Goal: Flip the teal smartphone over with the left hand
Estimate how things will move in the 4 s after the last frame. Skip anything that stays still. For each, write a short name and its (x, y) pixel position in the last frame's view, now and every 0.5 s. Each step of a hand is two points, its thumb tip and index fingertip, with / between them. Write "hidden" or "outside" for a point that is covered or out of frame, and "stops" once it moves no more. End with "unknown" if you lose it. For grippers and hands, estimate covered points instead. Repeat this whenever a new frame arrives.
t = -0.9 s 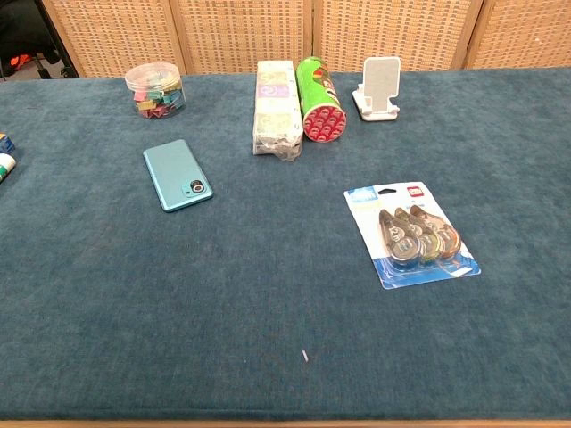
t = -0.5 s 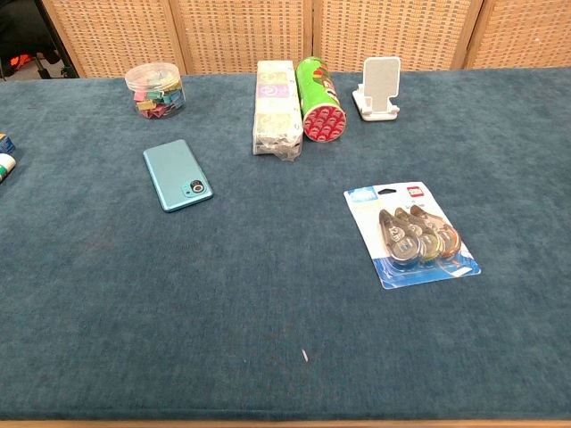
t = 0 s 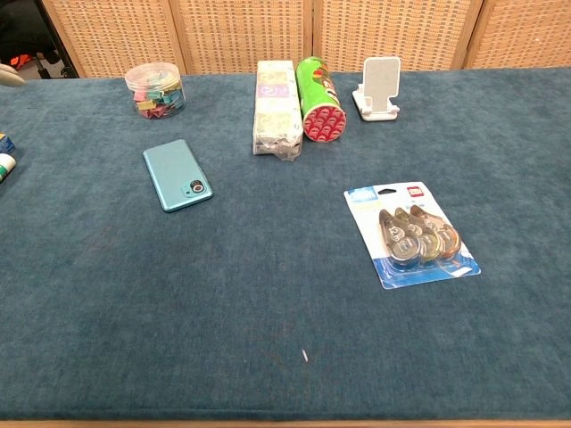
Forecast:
teal smartphone: (178, 175) (178, 175) (178, 175) (178, 175) (168, 170) (141, 164) (141, 172) (163, 174) (168, 174)
five-fingered robot hand: (0, 156)/(25, 84) (104, 184)/(179, 116) (139, 199)/(218, 150) (155, 206)/(230, 172) (148, 198)/(205, 181) (131, 175)/(168, 179) (135, 177)/(153, 188) (134, 170)/(208, 146) (114, 150)/(191, 78)

